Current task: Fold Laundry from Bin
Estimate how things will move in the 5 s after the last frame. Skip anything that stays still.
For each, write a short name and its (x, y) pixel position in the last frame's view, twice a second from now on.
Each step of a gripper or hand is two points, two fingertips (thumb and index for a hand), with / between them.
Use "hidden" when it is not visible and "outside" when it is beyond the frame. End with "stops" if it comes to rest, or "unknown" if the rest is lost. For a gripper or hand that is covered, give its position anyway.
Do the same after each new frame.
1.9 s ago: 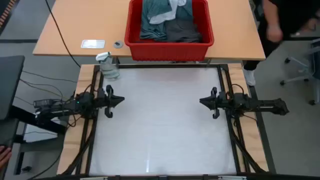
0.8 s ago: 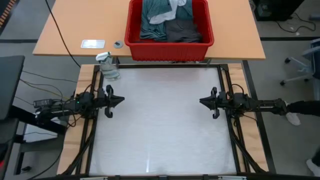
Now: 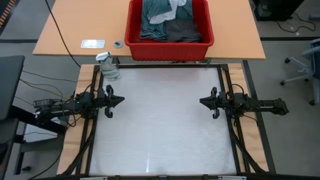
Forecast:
red plastic bin: (170, 28) (170, 28) (170, 28) (170, 28) (170, 28) (170, 28) (170, 28) (170, 28) (168, 33) stops
teal and gray garment: (163, 17) (163, 17) (163, 17) (163, 17) (163, 17) (163, 17) (163, 17) (163, 17) (160, 20) stops
hand on the left: outside outside outside outside outside outside (132, 174)/(127, 168) (134, 171)/(129, 163) (128, 176)/(126, 169) (136, 172)/(131, 164) (156, 159)/(150, 152)
hand on the right: outside outside outside outside outside outside (231, 171)/(240, 168) (227, 160)/(237, 160) (223, 169)/(234, 169) (226, 176)/(236, 175) outside
robot's left gripper: (125, 99)/(125, 100) (123, 93)/(123, 94) (118, 81)/(118, 81) (128, 70)/(128, 71) (138, 45)/(141, 48) (150, 36)/(154, 38) (146, 40)/(149, 43) (147, 43)/(150, 46) (147, 54)/(149, 56) (151, 44)/(153, 46) (165, 32)/(167, 34)
robot's right gripper: (199, 102)/(199, 100) (199, 98)/(200, 96) (213, 77)/(214, 76) (203, 78)/(204, 78) (197, 65)/(198, 65) (199, 43)/(200, 43) (203, 33)/(207, 32) (211, 35)/(218, 38) (203, 47)/(210, 49) (208, 48)/(216, 49) (198, 43)/(206, 43)

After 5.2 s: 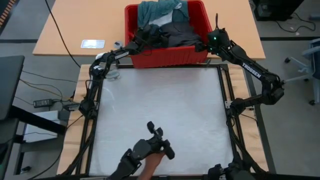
red plastic bin: (169, 33) (167, 35) (166, 42) stops
dark gray shorts: (180, 35) (180, 38) (180, 46) (179, 46) (178, 45) (179, 45) (179, 44) (170, 46) (161, 53) (155, 82) (151, 111)
teal and gray garment: (161, 21) (161, 23) (165, 29) stops
hand on the left: (164, 154)/(158, 147) (158, 159)/(153, 152) (156, 163)/(150, 155) (162, 162)/(156, 155) (163, 164)/(157, 158) (162, 166)/(157, 160) (162, 168)/(157, 162) outside outside outside outside
hand on the right: outside outside (220, 177)/(230, 177) (220, 177)/(230, 177) (221, 177)/(231, 176) (224, 176)/(233, 175) (226, 174)/(235, 173) outside outside outside outside
robot's left gripper: (168, 30)/(170, 32) (164, 42)/(167, 44) (165, 42)/(167, 45) (170, 45)/(172, 48) (168, 56)/(170, 58) (170, 53)/(170, 53) (174, 24)/(174, 24) (163, 23)/(163, 23) (154, 48)/(154, 48) (147, 94)/(147, 94) (144, 116)/(144, 116)
robot's right gripper: (198, 43)/(206, 43) (199, 43)/(207, 42) (200, 42)/(208, 40) (200, 42)/(208, 41) (200, 43)/(208, 41) (202, 41)/(208, 40) (202, 39)/(202, 39) (195, 36)/(195, 36) (179, 50)/(179, 50) (174, 78)/(174, 78) (180, 91)/(180, 91)

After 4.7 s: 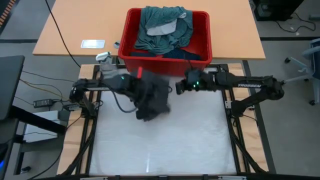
red plastic bin: (166, 42) (166, 42) (166, 42) (165, 41) (165, 36) (165, 31) stops
dark gray shorts: (152, 95) (150, 121) (154, 123) (157, 125) (157, 125) (157, 125) (157, 125) (157, 126) (157, 124) (158, 121) (158, 119)
teal and gray garment: (165, 29) (165, 29) (165, 29) (164, 28) (163, 24) (161, 20) stops
robot's left gripper: (146, 104)/(146, 104) (147, 120)/(147, 120) (156, 121)/(158, 124) (157, 98)/(161, 101) (152, 67)/(155, 69) (154, 74)/(155, 77) (163, 94)/(165, 97) (163, 104)/(164, 105) (167, 94)/(167, 95) (159, 90)/(160, 93) (160, 95)/(162, 98)
robot's right gripper: (177, 85)/(177, 85) (180, 92)/(181, 91) (186, 99)/(189, 97) (188, 85)/(191, 84) (193, 57)/(196, 57) (189, 68)/(192, 69) (185, 93)/(188, 92) (184, 106)/(187, 104) (186, 112)/(187, 112) (182, 113)/(184, 112) (183, 112)/(185, 112)

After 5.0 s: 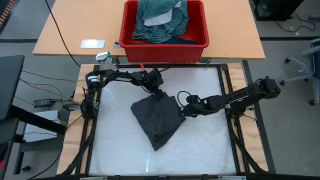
dark gray shorts: (158, 119) (159, 114) (160, 108) (161, 100) (162, 96) (162, 93) (159, 106) (152, 112) (145, 123) (138, 126) (143, 123)
robot's left gripper: (160, 95)/(162, 98) (161, 93)/(161, 93) (159, 83)/(159, 83) (154, 77)/(154, 77) (157, 71)/(157, 71) (162, 70)/(162, 70) (143, 113)/(143, 113) (139, 138)/(139, 138) (122, 143)/(122, 143) (110, 134)/(110, 134) (122, 132)/(122, 132)
robot's right gripper: (183, 112)/(185, 112) (182, 108)/(184, 108) (176, 107)/(178, 106) (181, 116)/(183, 115) (180, 115)/(184, 115) (178, 113)/(183, 110) (178, 114)/(181, 109) (173, 105)/(176, 100) (165, 101)/(165, 96) (162, 109)/(160, 102) (159, 110)/(159, 108)

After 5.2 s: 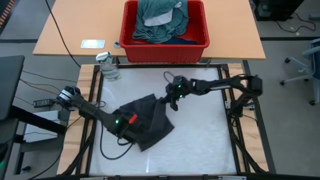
dark gray shorts: (146, 122) (171, 85) (172, 84) (171, 102) (170, 114) (171, 121) (171, 128) (169, 133) stops
robot's left gripper: (130, 122)/(130, 122) (143, 80)/(143, 80) (143, 71)/(143, 71) (139, 121)/(139, 121) (131, 136)/(131, 137) (129, 128)/(132, 132) (143, 121)/(146, 125) (125, 122)/(127, 127) (129, 117)/(132, 121) (142, 131)/(145, 133) (154, 150)/(157, 151)
robot's right gripper: (162, 101)/(162, 100) (189, 60)/(189, 60) (200, 68)/(201, 68) (194, 126)/(194, 125) (196, 152)/(197, 150) (186, 140)/(187, 137) (189, 120)/(192, 116) (184, 146)/(186, 142) (189, 136)/(193, 133) (190, 132)/(192, 127) (188, 133)/(188, 128)

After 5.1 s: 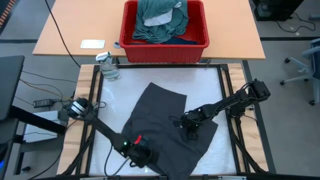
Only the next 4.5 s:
dark gray shorts: (167, 132) (167, 132) (165, 133) (162, 134) stops
robot's left gripper: (154, 152)/(157, 154) (152, 156)/(155, 158) (136, 153)/(139, 155) (127, 143)/(130, 146) (137, 147)/(139, 149) (154, 144)/(156, 146) (150, 152)/(153, 153) (163, 138)/(166, 140) (152, 147)/(155, 149) (138, 147)/(140, 150)
robot's right gripper: (188, 133)/(188, 128) (185, 130)/(187, 126) (188, 134)/(190, 131) (184, 140)/(186, 136) (185, 137)/(184, 132) (187, 138)/(187, 134) (184, 145)/(183, 141) (191, 134)/(190, 129) (193, 135)/(193, 130) (181, 136)/(183, 132)

